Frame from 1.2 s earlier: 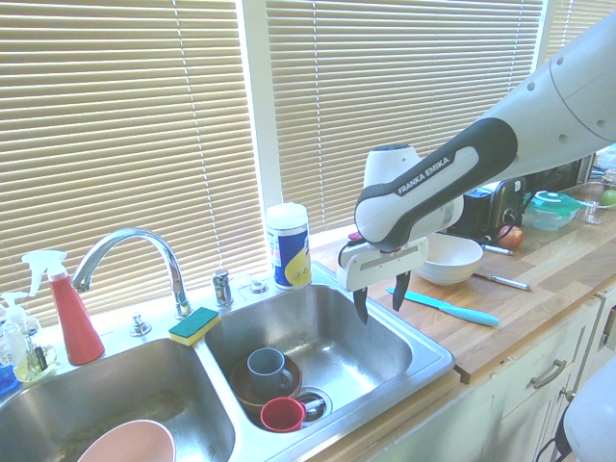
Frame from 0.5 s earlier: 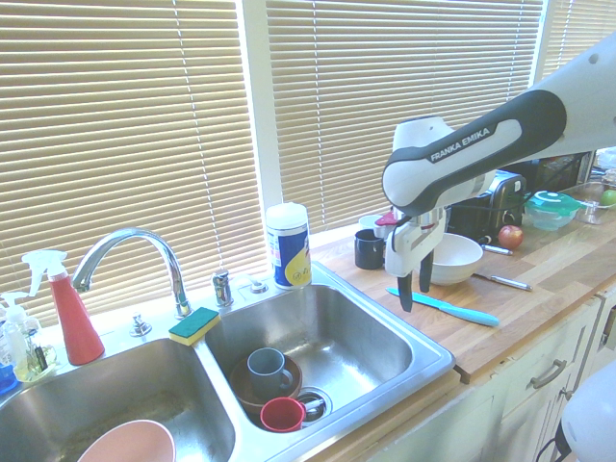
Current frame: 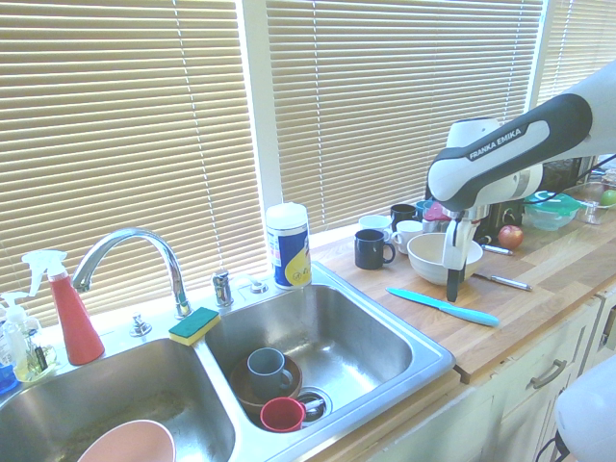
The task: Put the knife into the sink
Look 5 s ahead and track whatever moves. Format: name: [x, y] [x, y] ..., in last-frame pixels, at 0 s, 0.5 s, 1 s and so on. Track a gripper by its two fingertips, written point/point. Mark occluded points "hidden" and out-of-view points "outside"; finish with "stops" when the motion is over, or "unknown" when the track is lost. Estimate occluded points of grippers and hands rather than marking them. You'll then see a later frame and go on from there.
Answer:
turquoise knife: [443, 306] [443, 306] [443, 306] [443, 306] [443, 306] [443, 306] [443, 303] [429, 282] [387, 281] [354, 307] [347, 345]
robot gripper: [451, 301]/[459, 282] [450, 312]/[460, 292] [448, 317]/[460, 299] [446, 321]/[459, 304] [449, 320]/[458, 308] [450, 317]/[458, 309] [450, 312]/[457, 306] [436, 290]/[443, 283] [394, 290]/[401, 284] [359, 317]/[368, 312] [351, 356]/[360, 350]

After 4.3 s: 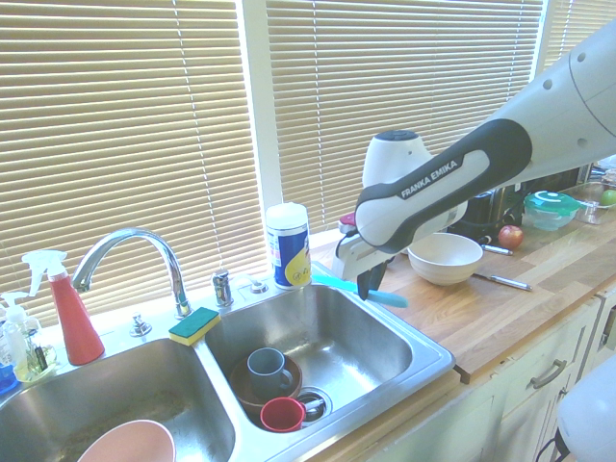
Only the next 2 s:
turquoise knife: [357, 289] [350, 327] [343, 365] [338, 396] [339, 398]
robot gripper: [363, 299]/[372, 294] [355, 338]/[364, 332] [346, 376]/[356, 371] [340, 407]/[350, 402] [339, 408]/[350, 403]

